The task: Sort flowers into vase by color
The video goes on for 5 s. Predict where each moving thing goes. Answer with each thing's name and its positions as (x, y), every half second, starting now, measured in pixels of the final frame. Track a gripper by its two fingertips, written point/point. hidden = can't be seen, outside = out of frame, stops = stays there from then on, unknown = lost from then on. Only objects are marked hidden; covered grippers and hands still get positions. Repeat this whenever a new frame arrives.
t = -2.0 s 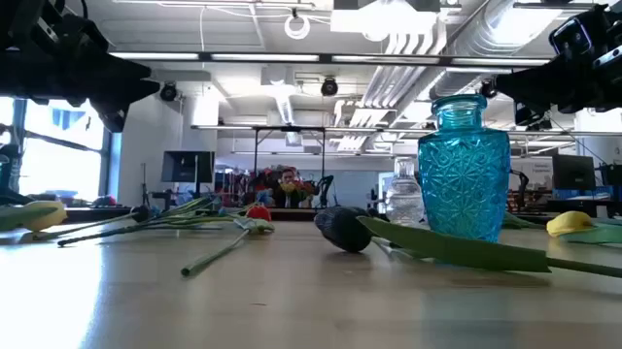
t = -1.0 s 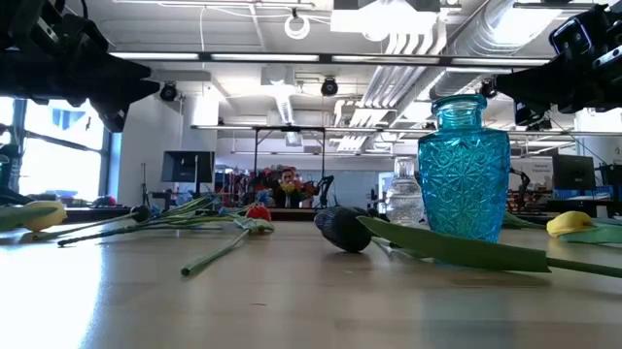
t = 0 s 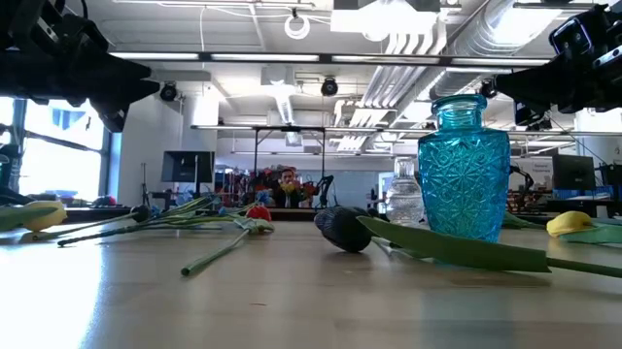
yellow tulip: (595, 229) (595, 229) (595, 229) (595, 229) (595, 229) (595, 229) (595, 229) (595, 229) (595, 229) (595, 229) (584, 208)
robot's right gripper: (497, 84)/(497, 85) (497, 85)/(497, 85) (497, 85)/(497, 85) (491, 87)/(491, 87) (499, 17)/(499, 17) (475, 12)/(475, 13) outside (541, 75)/(553, 82) (607, 180)/outside (620, 231)/outside outside

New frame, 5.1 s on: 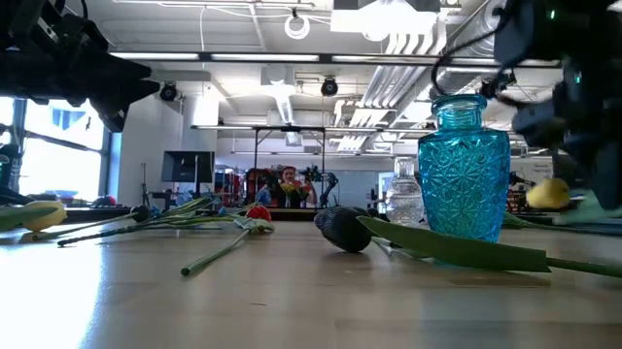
yellow tulip: (581, 204) (475, 63) (412, 33) (402, 50) (398, 69) (391, 90) (383, 112) (380, 120) stops
robot's left gripper: (160, 88)/(153, 76) (160, 88)/(153, 76) (160, 88)/(153, 76) (160, 88)/(153, 76) (160, 88)/(153, 76) (160, 88)/(153, 76) (160, 85)/(153, 73) (166, 87)/(164, 71) (177, 70)/(177, 62) (170, 145)/(177, 138) (160, 208)/(181, 198)
robot's right gripper: (612, 208)/(614, 208) (456, 7)/(456, 7) outside (394, 41)/(394, 41) (396, 64)/(396, 64) (388, 88)/(398, 90) (421, 54)/(435, 61) (451, 49)/(465, 62) (488, 83)/(498, 97) (507, 84)/(509, 98) (533, 64)/(532, 83)

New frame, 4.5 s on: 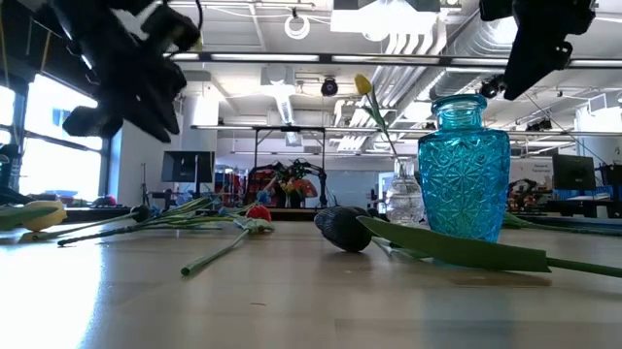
blue flower bunch: (180, 217) (181, 217) (182, 217) (192, 219) (215, 204) (258, 134) hidden hidden (268, 3) stops
red tulip: (239, 237) (239, 237) (239, 237) (239, 237) (239, 239) (237, 250) stops
robot's left gripper: (170, 145)/(177, 138) (160, 208)/(181, 198) (150, 227)/(166, 223) (162, 227)/(176, 225) (185, 218)/(185, 218) (238, 82)/(238, 82) outside outside outside stops
robot's right gripper: (507, 84)/(509, 98) (533, 64)/(532, 83) (502, 36)/(508, 63) (473, 31)/(483, 58) (469, 25)/(479, 53) outside/(448, 3) outside outside outside outside outside

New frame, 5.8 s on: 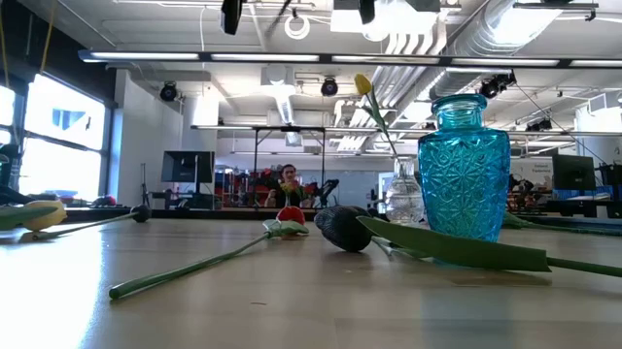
blue flower bunch: (283, 10) (357, 12) (431, 14) (460, 17) (459, 22) (450, 40) (435, 66) (437, 68) (438, 70) (441, 66) (443, 64)
robot's left gripper: outside (287, 21)/(291, 3) (274, 33)/(278, 14) stops
robot's right gripper: outside outside outside outside (426, 5)/(426, 6) (442, 14)/(437, 40) outside/(517, 44) outside outside (517, 169)/(536, 176) (511, 163)/(529, 168)

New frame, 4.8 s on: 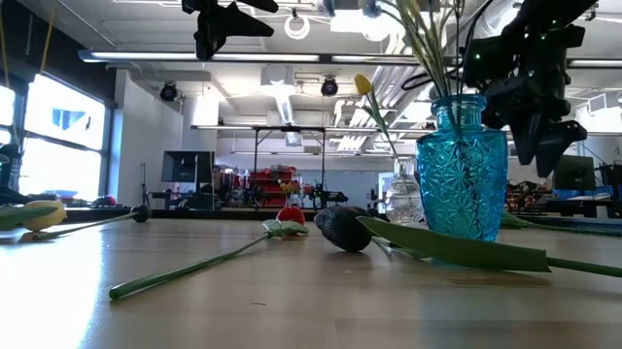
white flower bunch: (507, 222) (507, 222) (507, 222) (508, 220) (509, 213) (511, 207) (493, 143) (447, 40) (417, 39) (402, 60) (402, 83)
robot's right gripper: (522, 164)/(540, 175) (497, 196)/(515, 196) (498, 223)/(514, 219) (496, 222)/(506, 220) (509, 229)/(512, 227) (524, 214)/(524, 214) (499, 166)/(499, 166) (452, 13)/(452, 13) (410, 48)/(410, 48) (400, 72)/(401, 72) (399, 77)/(406, 83)

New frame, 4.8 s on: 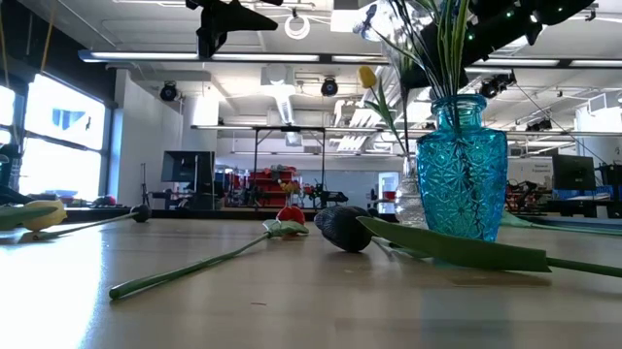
white flower bunch: (402, 70) (400, 103) stops
black tulip: (97, 224) (97, 224) (97, 224) (97, 224) (97, 224) (97, 224) (97, 224) (98, 223) (141, 163) (223, 45) (270, 11)
yellow tulip: (27, 216) (27, 216) (27, 216) (27, 216) (27, 216) (27, 216) (27, 216) (25, 216) (5, 213) stops
robot's left gripper: (278, 26)/(282, 6) (278, 26)/(282, 6) (278, 26)/(282, 6) (269, 39)/(274, 19) (193, 94)/(201, 82) (106, 167)/(125, 167) (122, 197)/(144, 197) (125, 222)/(137, 222) (182, 159)/(182, 159) outside outside
robot's right gripper: (401, 80)/(406, 84) (415, 82)/(423, 92) (455, 51)/(462, 65) (500, 27)/(510, 52) (503, 62)/(515, 92) (496, 60)/(504, 94) (495, 28)/(502, 70) outside/(487, 29) outside outside outside

